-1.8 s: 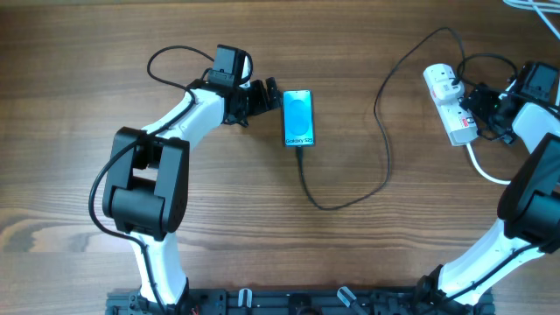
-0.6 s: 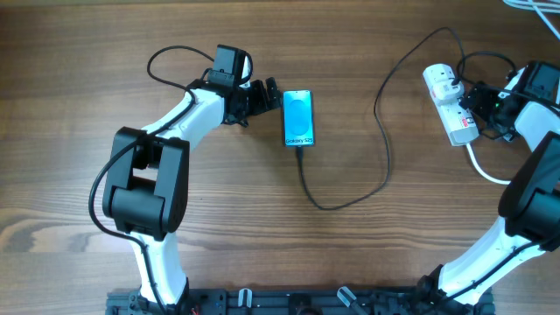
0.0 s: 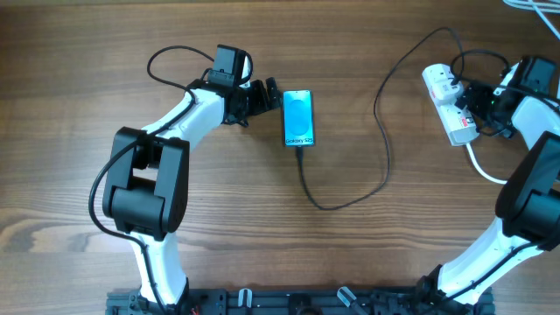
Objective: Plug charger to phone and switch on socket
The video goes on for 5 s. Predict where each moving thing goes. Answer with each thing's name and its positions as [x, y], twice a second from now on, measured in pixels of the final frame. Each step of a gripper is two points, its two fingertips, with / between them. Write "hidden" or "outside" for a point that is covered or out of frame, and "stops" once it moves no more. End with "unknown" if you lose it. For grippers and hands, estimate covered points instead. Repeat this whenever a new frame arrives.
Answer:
robot's left gripper: [250, 109]/[282, 98] [250, 109]/[282, 98] [250, 109]/[282, 98] [250, 109]/[282, 98] [250, 109]/[282, 98] [235, 92]/[272, 81] [232, 105]/[269, 115] [199, 171]/[236, 178] [195, 178]/[231, 180] [194, 187]/[230, 189] [191, 192]/[227, 194]
robot's right gripper: [459, 102]/[492, 122] [442, 117]/[480, 132] [448, 99]/[486, 113] stops

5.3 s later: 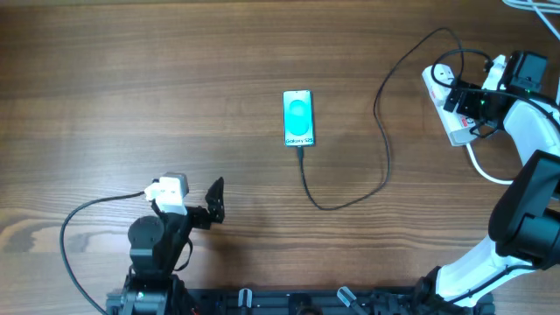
robot's left gripper: [181, 176]/[221, 180] [164, 165]/[208, 169] [139, 169]/[185, 165] stops
robot's right gripper: [448, 99]/[486, 112] [448, 98]/[486, 112] [448, 99]/[486, 112] [448, 99]/[486, 112] [459, 86]/[499, 99] [489, 57]/[539, 71] [396, 127]/[436, 128] [384, 177]/[422, 177] [388, 179]/[429, 176] [402, 164]/[450, 158] [399, 164]/[447, 157]

